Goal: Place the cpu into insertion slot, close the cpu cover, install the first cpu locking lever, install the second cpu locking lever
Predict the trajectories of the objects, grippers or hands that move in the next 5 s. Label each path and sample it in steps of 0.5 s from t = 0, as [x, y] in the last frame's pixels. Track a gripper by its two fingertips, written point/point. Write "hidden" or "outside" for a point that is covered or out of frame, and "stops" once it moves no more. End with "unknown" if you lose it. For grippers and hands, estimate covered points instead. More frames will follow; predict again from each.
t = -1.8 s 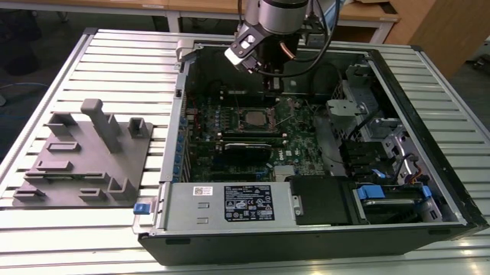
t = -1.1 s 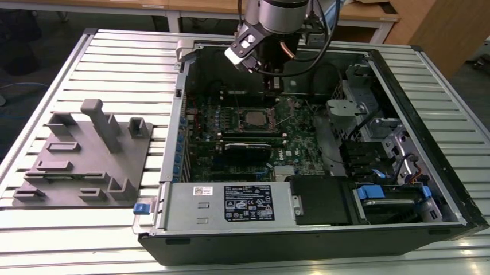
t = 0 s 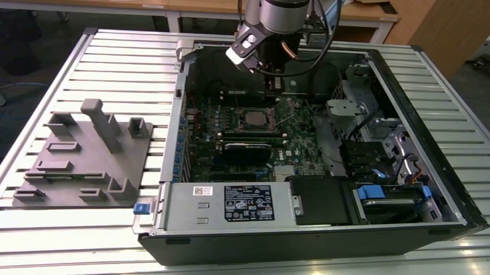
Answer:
gripper: [268, 106]/[268, 106] [268, 106]/[268, 106] [270, 106]/[270, 106] [274, 106]/[274, 106] [277, 106]/[277, 106] [279, 106]/[279, 106] [280, 106]/[280, 106] [283, 106]/[283, 106] [286, 106]/[286, 106] [291, 106]/[291, 106] [295, 106]/[295, 106]

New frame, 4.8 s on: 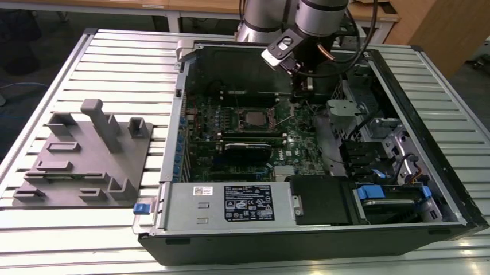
metal CPU socket cover: [284, 113] [284, 113] [284, 113] [284, 113] [284, 113] [284, 112] [282, 111] [278, 109] [271, 107] [263, 108] [259, 115]
gripper: [293, 106]/[293, 106] [298, 106]/[298, 106] [300, 106]/[300, 106] [300, 108]/[300, 108] [299, 111]/[299, 111] [299, 111]/[299, 111] [296, 111]/[296, 111] [290, 111]/[290, 111] [281, 111]/[281, 111] [276, 111]/[276, 111] [275, 111]/[275, 111]

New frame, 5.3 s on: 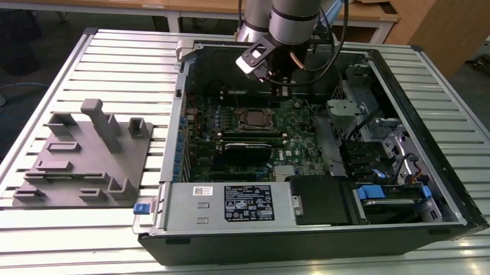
gripper: [274, 111]/[274, 111] [273, 111]/[273, 111] [273, 111]/[273, 111] [271, 112]/[271, 112] [268, 112]/[268, 112] [266, 112]/[266, 112] [263, 112]/[263, 112] stops

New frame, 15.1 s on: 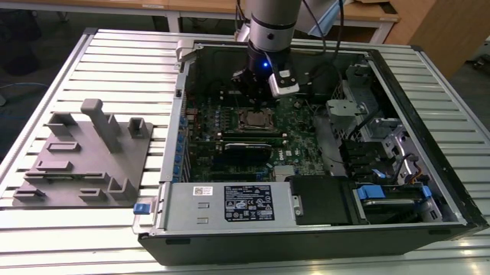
gripper: [257, 115]/[257, 115] [257, 115]/[257, 115] [257, 115]/[257, 115] [257, 115]/[257, 115] [256, 116]/[256, 116] [252, 117]/[252, 117] [249, 118]/[249, 118] [246, 120]/[246, 120] stops

